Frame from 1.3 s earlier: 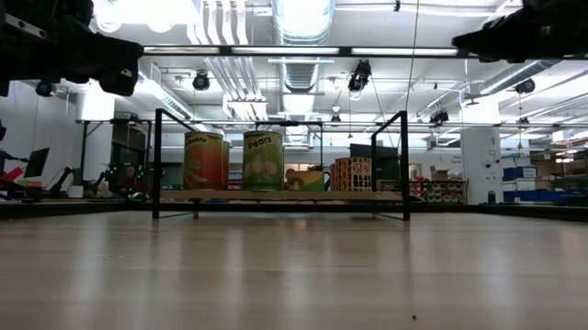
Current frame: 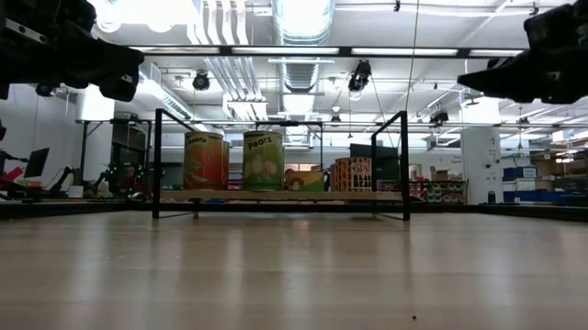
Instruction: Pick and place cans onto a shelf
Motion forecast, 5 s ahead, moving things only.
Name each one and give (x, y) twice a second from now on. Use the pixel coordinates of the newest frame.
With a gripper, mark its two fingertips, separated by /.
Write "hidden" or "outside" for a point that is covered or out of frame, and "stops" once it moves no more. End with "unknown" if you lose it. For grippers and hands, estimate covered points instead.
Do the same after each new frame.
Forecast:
robot's right gripper: (464, 82)/(464, 82) (458, 96)/(458, 96) (452, 110)/(452, 110) stops

